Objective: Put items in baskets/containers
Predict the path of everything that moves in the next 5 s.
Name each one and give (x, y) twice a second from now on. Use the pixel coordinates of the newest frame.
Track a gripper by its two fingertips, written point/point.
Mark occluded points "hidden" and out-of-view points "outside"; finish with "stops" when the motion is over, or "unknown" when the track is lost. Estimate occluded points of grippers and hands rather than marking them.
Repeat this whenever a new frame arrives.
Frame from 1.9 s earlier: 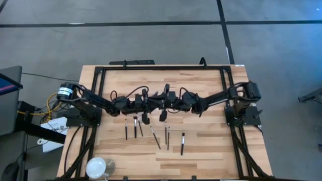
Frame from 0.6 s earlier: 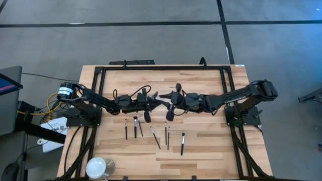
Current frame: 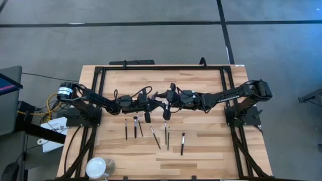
robot's left gripper: (162, 103)/(162, 103) (162, 104)/(162, 104) (162, 106)/(162, 106) (161, 106)/(162, 106) (161, 105)/(161, 106) (160, 103)/(160, 104) (158, 98)/(160, 100) (160, 106)/(161, 109) (159, 117)/(159, 120) stops
robot's right gripper: (153, 101)/(155, 96) (152, 100)/(153, 99) (152, 101)/(152, 101) (153, 102)/(153, 100) (153, 102)/(153, 101) (156, 100)/(156, 100) (164, 91)/(164, 91) (168, 90)/(168, 90) (166, 92)/(168, 90) (170, 128)/(172, 124) (183, 137)/(187, 135)

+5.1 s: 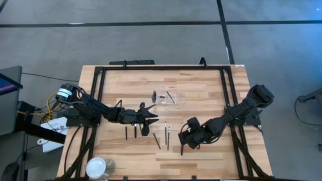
flat makeup brush with wide silver ferrule: (183, 144) (183, 144) (183, 144) (181, 126) (179, 107) (178, 89) (178, 91) stops
robot's left gripper: (158, 117)/(159, 120) (158, 117)/(158, 120) (157, 117)/(158, 120) (157, 117)/(158, 120) (155, 115)/(156, 118) (155, 114)/(156, 117) (153, 114)/(154, 117) (140, 111)/(142, 113) (127, 118)/(128, 120) stops
robot's right gripper: (184, 135)/(188, 134) (181, 138)/(185, 137) (180, 135)/(182, 135) (174, 123)/(175, 122) (183, 91)/(183, 91) (173, 85)/(174, 85) (171, 90)/(173, 89) (170, 94)/(172, 91) (169, 103)/(170, 100) stops

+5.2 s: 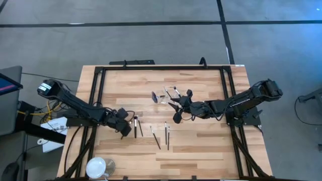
small black makeup brush: (126, 130) (128, 129) (128, 127) (128, 125) (131, 120) (135, 116) (137, 117) (139, 117) stops
robot's left gripper: (128, 123)/(129, 124) (131, 122)/(132, 124) (131, 121)/(131, 122) (133, 118)/(133, 118) (136, 116)/(136, 117) (138, 114)/(138, 114) (140, 117)/(140, 117) stops
robot's right gripper: (168, 103)/(170, 99) (168, 103)/(170, 100) (168, 103)/(170, 100) (162, 110)/(163, 107) (142, 125)/(142, 119) (138, 122)/(138, 117) (137, 123)/(137, 117) stops

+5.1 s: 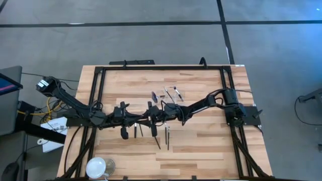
small black makeup brush: (141, 117) (142, 118) (142, 117) (142, 117) hidden hidden hidden (163, 99) stops
robot's left gripper: (141, 117)/(141, 117) (143, 117)/(143, 117) (143, 116)/(143, 117) (141, 109)/(142, 113) (141, 112)/(142, 115) (140, 115)/(141, 117) (140, 121)/(141, 122) (134, 119)/(135, 122) (133, 116)/(137, 120) (134, 117)/(136, 119) (134, 116)/(135, 116)
robot's right gripper: (135, 122)/(135, 119) (135, 121)/(135, 120) (136, 121)/(135, 120) (148, 107)/(148, 106) (159, 90)/(159, 89) (158, 92)/(159, 91) (156, 100)/(159, 96) (156, 106)/(158, 101) stops

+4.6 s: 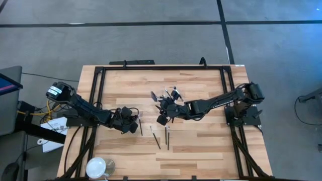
thick makeup brush with dark bristles: (134, 124) (134, 120) (134, 117) (137, 115) (139, 115) (140, 115) (140, 115) (140, 116) (141, 117) (142, 117) (146, 114)
robot's left gripper: (135, 117)/(136, 118) (134, 116)/(135, 116) (136, 114)/(136, 114) (141, 113)/(141, 114) (142, 114)/(142, 115) (142, 115)/(142, 116) (142, 116)/(142, 116) (142, 115)/(142, 115) (143, 116)/(143, 116) stops
robot's right gripper: (156, 106)/(158, 101) (155, 107)/(157, 103) (143, 123)/(144, 119) (135, 125)/(136, 121) (133, 126)/(133, 122) (135, 128)/(135, 124) (136, 129)/(137, 125) (143, 125)/(144, 121) (139, 121)/(140, 116) (140, 120)/(140, 118) (140, 121)/(141, 120)

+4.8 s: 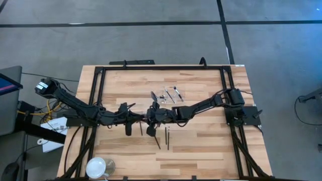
thick makeup brush with dark bristles: (142, 117) (152, 108) (164, 99) hidden (167, 95) stops
slim makeup brush with silver tip: (140, 125) (140, 125) (140, 125) (140, 125) (140, 125) (140, 125) (140, 125) (140, 124) (137, 120) (134, 118) (134, 118)
robot's left gripper: (143, 116)/(143, 116) (143, 114)/(143, 118) (142, 111)/(144, 116) (143, 112)/(144, 117) (143, 115)/(144, 119) (145, 118)/(146, 122) (138, 115)/(140, 118) (138, 115)/(141, 118) (139, 115)/(139, 115) (133, 116)/(135, 119) (133, 116)/(134, 117)
robot's right gripper: (140, 120)/(140, 119) (146, 113)/(147, 112) (163, 92)/(163, 92) (164, 95)/(165, 94) (162, 102)/(165, 99) (166, 126)/(169, 122) (167, 132)/(170, 129) (164, 126)/(167, 123) (164, 126)/(167, 122) (164, 126)/(166, 123) (160, 127)/(163, 123)

